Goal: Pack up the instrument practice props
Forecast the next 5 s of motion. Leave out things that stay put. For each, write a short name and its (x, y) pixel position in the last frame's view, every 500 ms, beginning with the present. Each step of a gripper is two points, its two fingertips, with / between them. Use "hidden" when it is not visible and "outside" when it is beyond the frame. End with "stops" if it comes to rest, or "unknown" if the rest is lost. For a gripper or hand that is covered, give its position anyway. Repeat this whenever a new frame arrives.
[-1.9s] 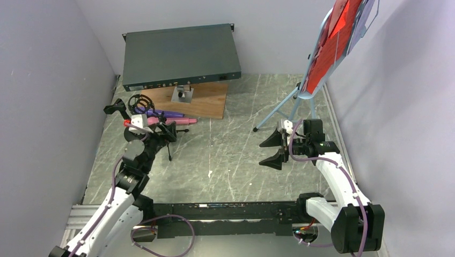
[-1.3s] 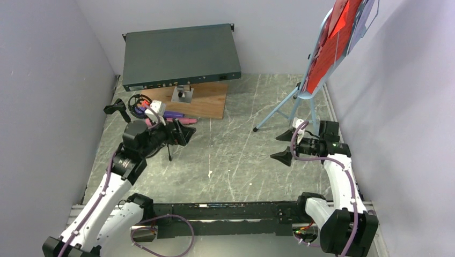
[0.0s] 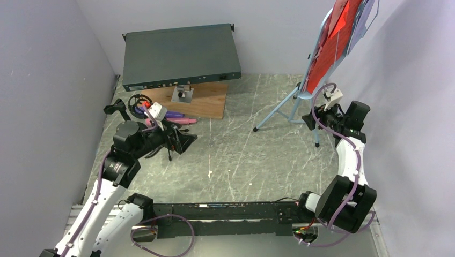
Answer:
light blue tripod music stand: (325, 62) (320, 62) (299, 65) (275, 69) (264, 71) (264, 71) (264, 71) (262, 69) (268, 64) (273, 59) (274, 58)
red music sheet: (333, 44) (325, 44) (300, 46) (270, 50) (252, 53) (250, 53) (250, 53) (249, 51) (252, 47) (254, 42) (255, 42)
pink music sheet: (331, 40) (324, 40) (298, 42) (267, 46) (248, 50) (247, 50) (247, 50) (245, 48) (248, 45) (251, 41) (252, 41)
lavender music sheet: (360, 23) (358, 23) (339, 26) (316, 30) (312, 35) (312, 35) (312, 35) (310, 33) (316, 32) (322, 31) (322, 31)
robot's left gripper: (181, 125)/(196, 136) (182, 127)/(197, 138) (183, 127)/(197, 139) (185, 126)/(197, 138) (185, 125)/(197, 137) (189, 126)/(197, 139) (188, 122)/(194, 134) (206, 134)/(214, 143) (205, 133)/(214, 142) (206, 124)/(214, 135) (207, 103)/(212, 111)
robot's right gripper: (303, 116)/(316, 110) (304, 110)/(309, 107) (287, 116)/(289, 114) (266, 123)/(268, 121) (255, 142)/(258, 133) (259, 152)/(262, 137) (256, 142)/(259, 135) (256, 132)/(258, 130) (265, 121)/(267, 120) (257, 126)/(262, 122) (257, 141)/(265, 127)

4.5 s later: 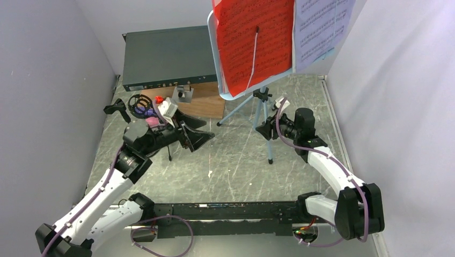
red music sheet: (255, 42) (255, 42) (255, 42) (255, 42) (255, 42) (255, 42) (254, 42) (247, 43) (204, 53) (195, 87) (234, 135)
robot's left gripper: (206, 122)/(214, 134) (209, 100)/(212, 107) (229, 99)/(234, 103) (231, 96)/(244, 101) (226, 92)/(244, 98) (228, 88)/(245, 94) (233, 80)/(243, 83) (232, 83)/(232, 83) (193, 94)/(193, 94) (187, 133)/(187, 133) (212, 169)/(212, 169)
robot's right gripper: (255, 128)/(261, 123) (257, 141)/(266, 127) (259, 143)/(267, 128) (259, 143)/(267, 128) (259, 143)/(267, 129) (259, 143)/(267, 128) (259, 143)/(267, 129) (259, 144)/(267, 129) (260, 145)/(268, 130) (263, 150)/(270, 131) (264, 158)/(266, 138)

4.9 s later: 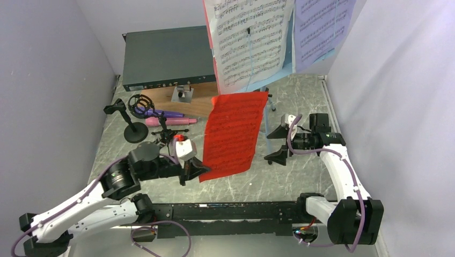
red music sheet: (233, 135) (237, 140) (242, 140) (266, 136) (294, 128) (302, 115) (300, 108) stops
robot's left gripper: (211, 169)/(211, 169) (225, 173)/(225, 173) (226, 171)/(226, 171) (211, 150)/(222, 169) (207, 144)/(218, 164) (201, 144)/(212, 164) (196, 143)/(208, 162) (198, 135)/(210, 154) (206, 128)/(217, 142) (205, 83)/(215, 96) (217, 77)/(227, 85)
robot's right gripper: (264, 157)/(266, 137) (258, 159)/(256, 140) (257, 141)/(257, 140) (282, 125)/(282, 124) (316, 123)/(317, 123) (313, 111)/(313, 111) (314, 99)/(326, 98) (311, 98)/(327, 98) (290, 123)/(303, 117) (289, 126)/(302, 120) (289, 127)/(301, 120)

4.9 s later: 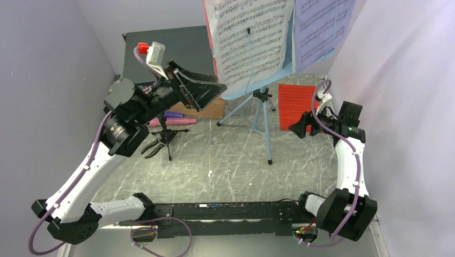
white music sheet: (250, 42) (250, 42) (251, 42) (252, 42) (252, 42) (252, 42) (252, 42) (253, 42) (250, 42) (228, 43) (213, 49)
pink music sheet: (247, 42) (247, 42) (248, 42) (249, 42) (249, 42) (249, 42) (249, 42) (249, 42) (247, 42) (228, 46) (213, 54)
robot's left gripper: (216, 77)/(225, 85) (215, 73)/(226, 81) (214, 67)/(226, 77) (215, 67)/(227, 77) (212, 64)/(223, 75) (216, 65)/(226, 75) (218, 65)/(228, 74) (224, 65)/(231, 71) (234, 70)/(234, 70) (214, 75)/(214, 75) (202, 88)/(202, 88)

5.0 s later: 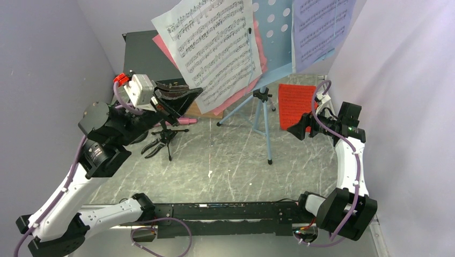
white music sheet: (212, 50) (215, 53) (206, 55) (216, 93) (227, 132) (241, 159) (254, 143) (245, 139) (242, 147) (239, 151) (245, 154)
robot's left gripper: (202, 88)/(202, 88) (203, 92)/(203, 92) (197, 95)/(197, 95) (190, 98)/(190, 98) (187, 115)/(187, 115) (210, 132)/(210, 132) (223, 147)/(223, 147) (224, 152)/(224, 152) (228, 161)/(228, 161) (226, 168)/(226, 168) (229, 171)/(229, 171)
robot's right gripper: (288, 128)/(299, 121) (287, 129)/(299, 122) (287, 129)/(298, 122) (287, 129)/(298, 122) (287, 130)/(298, 122) (283, 137)/(292, 126) (279, 146)/(285, 130) (274, 152)/(276, 134) stops

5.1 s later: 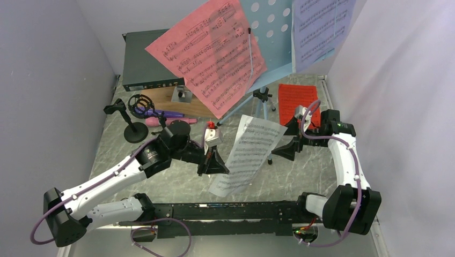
white music sheet: (247, 155) (247, 156) (247, 155) (262, 152) (293, 146) (303, 127) (302, 112) (302, 107) (303, 107) (301, 110) (299, 113)
robot's left gripper: (229, 171)/(229, 171) (228, 171)/(228, 171) (230, 170)/(230, 170) (224, 162)/(226, 173) (206, 147)/(215, 168) (202, 148)/(212, 168) (199, 145)/(210, 165) (200, 144)/(210, 163) (200, 144)/(210, 163) (200, 144)/(210, 163) (198, 141)/(209, 159)
robot's right gripper: (272, 151)/(275, 133) (272, 149)/(274, 134) (273, 139)/(273, 138) (278, 135)/(278, 135) (310, 129)/(310, 129) (323, 113)/(324, 113) (316, 94)/(316, 94) (317, 88)/(318, 88) (313, 88)/(316, 86) (309, 95)/(319, 90) (305, 112)/(317, 108)

